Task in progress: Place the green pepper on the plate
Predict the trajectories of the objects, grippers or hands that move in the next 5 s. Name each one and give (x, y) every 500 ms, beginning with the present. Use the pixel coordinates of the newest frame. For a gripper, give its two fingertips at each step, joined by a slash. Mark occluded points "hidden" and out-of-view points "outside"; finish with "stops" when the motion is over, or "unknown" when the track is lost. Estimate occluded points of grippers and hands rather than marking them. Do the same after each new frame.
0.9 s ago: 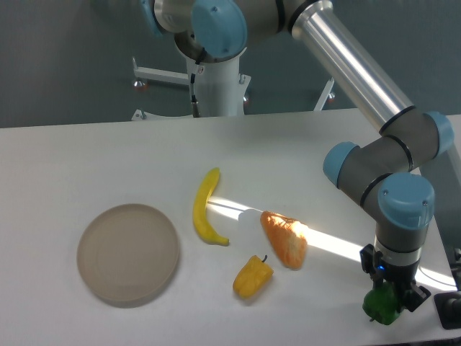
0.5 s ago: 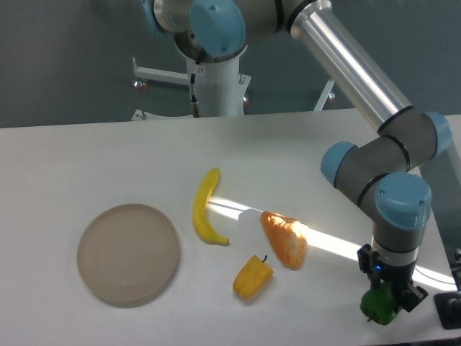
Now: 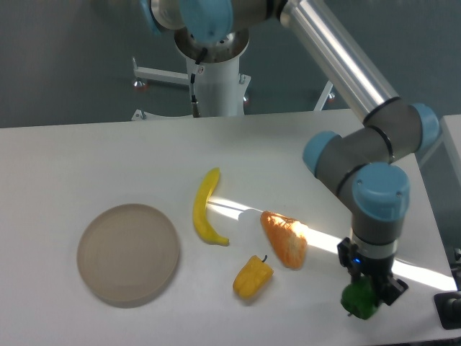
green bell pepper: (362, 298) (300, 272) (210, 254) (164, 248) (148, 249) (141, 247) (139, 245) stops
gripper: (375, 298)/(364, 289) (309, 268)/(298, 259) (217, 250)/(204, 245) (165, 240)/(153, 235) (155, 245)/(144, 241) (148, 243)/(138, 238) (140, 245)/(130, 240) (145, 247)/(124, 236) (150, 247)/(118, 230) (201, 249)/(167, 230) (265, 244)/(232, 222)

